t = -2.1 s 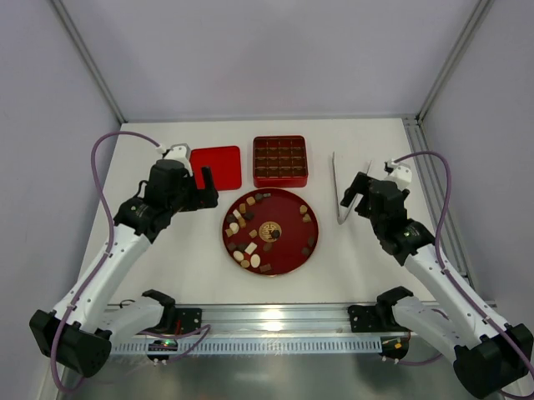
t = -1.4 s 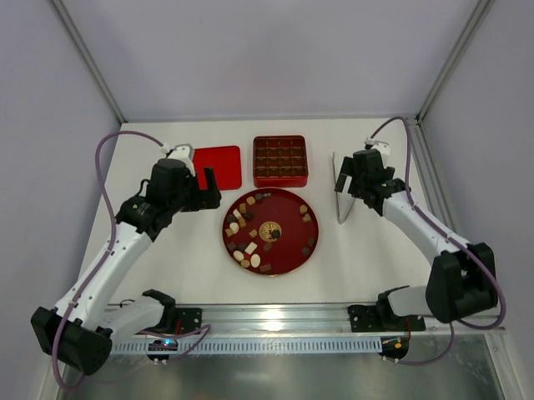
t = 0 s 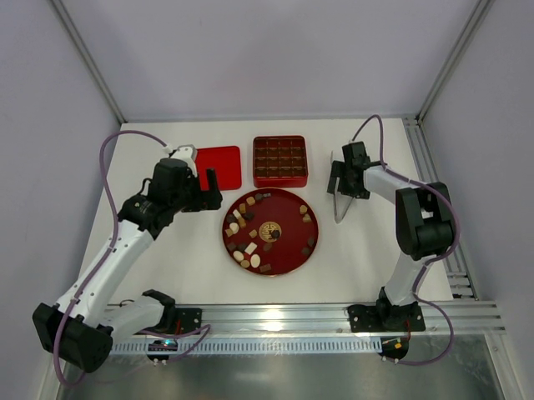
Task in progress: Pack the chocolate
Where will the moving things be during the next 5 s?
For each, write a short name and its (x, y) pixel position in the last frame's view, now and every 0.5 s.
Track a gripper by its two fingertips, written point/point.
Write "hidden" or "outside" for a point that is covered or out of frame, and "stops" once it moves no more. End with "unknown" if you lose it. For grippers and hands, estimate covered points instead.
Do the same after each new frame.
metal tongs: (345, 188) (344, 186) (344, 185) (344, 184) (344, 176) (343, 179) (329, 196) (297, 226) (280, 248) (276, 248) (274, 248)
robot's right gripper: (333, 192)/(356, 196) (334, 192)/(354, 197) (334, 191)/(353, 195) (336, 192)/(350, 195) (338, 179)/(353, 182) (339, 181)/(353, 183) (324, 196)/(337, 196) (294, 237)/(307, 233) (277, 253)/(289, 247) (272, 253)/(282, 247) (272, 254)/(279, 250)

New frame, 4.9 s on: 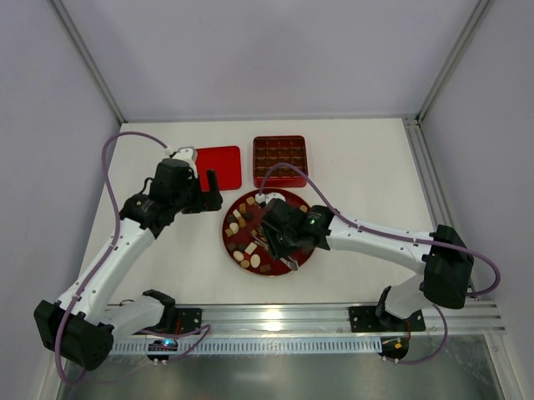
metal tongs: (275, 250) (270, 242) (283, 181) (276, 160) (273, 155) (273, 158) (272, 157) (272, 158) (265, 197) (260, 221) (257, 229)
tan square chocolate: (254, 233) (248, 223) (266, 161) (262, 143) (260, 139) (262, 146) stops
robot's right gripper: (271, 254)/(280, 250) (269, 245)/(276, 242) (280, 185)/(288, 184) (273, 164)/(280, 163) (271, 159)/(277, 158) (271, 162)/(278, 161) (269, 161)/(278, 160) (269, 160)/(278, 158) (267, 196)/(277, 193) (258, 227)/(267, 223) (255, 232)/(263, 228)

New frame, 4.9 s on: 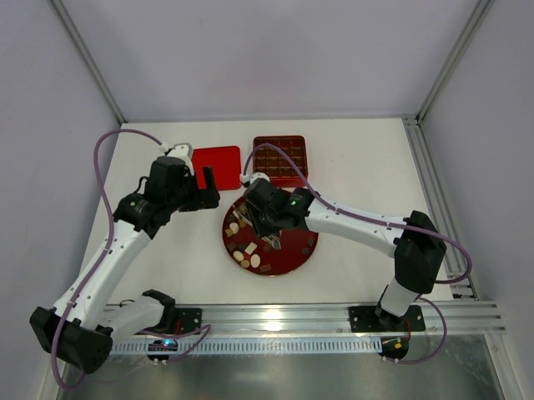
metal tongs: (257, 228) (257, 229) (256, 230) (256, 231) (257, 231) (257, 227) (261, 220) (275, 199) (285, 169) (286, 152) (285, 153)
white rectangular chocolate: (237, 214) (238, 214) (238, 213) (239, 212) (239, 212) (240, 211) (242, 203) (256, 180) (270, 151) (274, 136) (273, 139)
robot's right gripper: (256, 232)/(264, 228) (253, 232)/(261, 228) (253, 234)/(261, 230) (254, 235)/(262, 231) (256, 237)/(264, 233) (256, 233)/(263, 230) (260, 226)/(267, 223) (267, 212)/(274, 210) (288, 158)/(295, 157) (282, 158)/(289, 158) (282, 159)/(289, 159)

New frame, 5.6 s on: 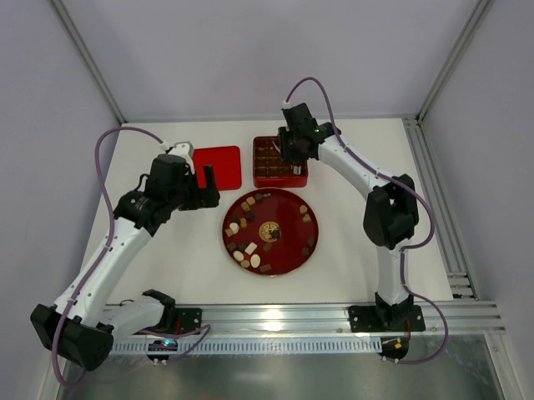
metal tongs: (286, 156) (287, 176) (270, 205) (263, 214) (263, 219) (264, 221) (261, 213) (293, 162) (296, 158) stops
caramel rectangular chocolate: (245, 207) (245, 207) (245, 207) (245, 207) (245, 206) (247, 204) (243, 196) (278, 141) (285, 142) stops
robot's right gripper: (282, 159)/(291, 158) (286, 172)/(296, 170) (266, 216)/(276, 212) (263, 222)/(273, 217) (261, 225)/(270, 221) (262, 225)/(268, 222) (261, 219)/(267, 216) (290, 168)/(297, 168) (294, 161)/(300, 161) stops

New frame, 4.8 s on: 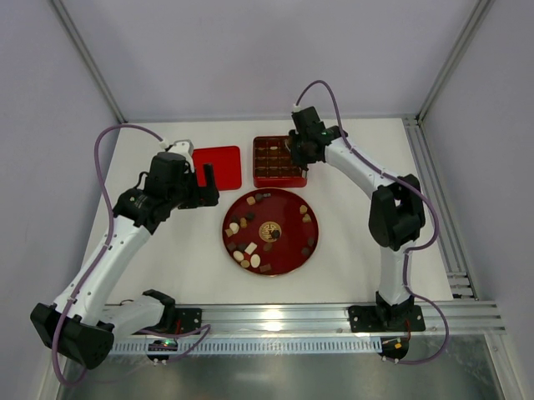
metal tongs: (296, 158) (295, 153) (298, 156) (289, 208) (287, 229) (283, 232) (277, 232) (273, 232) (270, 233) (271, 230) (275, 225)
robot's right gripper: (293, 161)/(300, 161) (291, 157)/(300, 157) (294, 162)/(303, 161) (281, 219)/(290, 216) (285, 235)/(295, 232) (280, 236)/(289, 232) (275, 236)/(285, 232) (270, 237)/(280, 232) (268, 236)/(278, 232) (268, 234)/(276, 230) (273, 227)/(280, 224)

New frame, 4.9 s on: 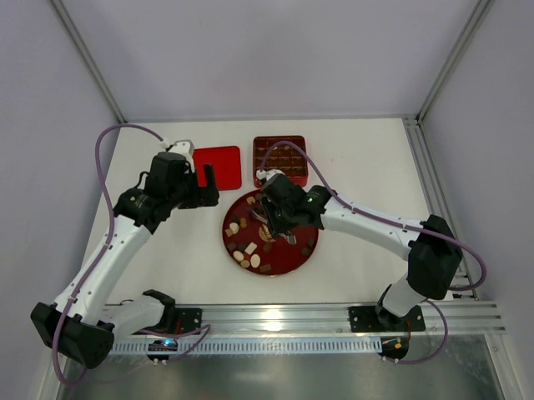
metal tongs: (274, 226) (278, 223) (288, 190) (298, 158) (303, 149) (306, 148) (307, 150) (299, 162) (285, 180) (270, 201) (258, 221)
dark chocolate piece: (255, 210) (259, 206) (270, 171) (282, 138) (293, 133) (296, 132) (297, 136) hidden hidden hidden (298, 148)
robot's right gripper: (271, 229)/(278, 226) (276, 225)/(283, 222) (283, 203)/(290, 201) (297, 159)/(304, 159) (302, 152)/(309, 152) (304, 152)/(312, 152) (305, 155)/(312, 155) (303, 155)/(314, 155) (302, 160)/(312, 159) (266, 213)/(276, 209) (257, 228)/(267, 224)

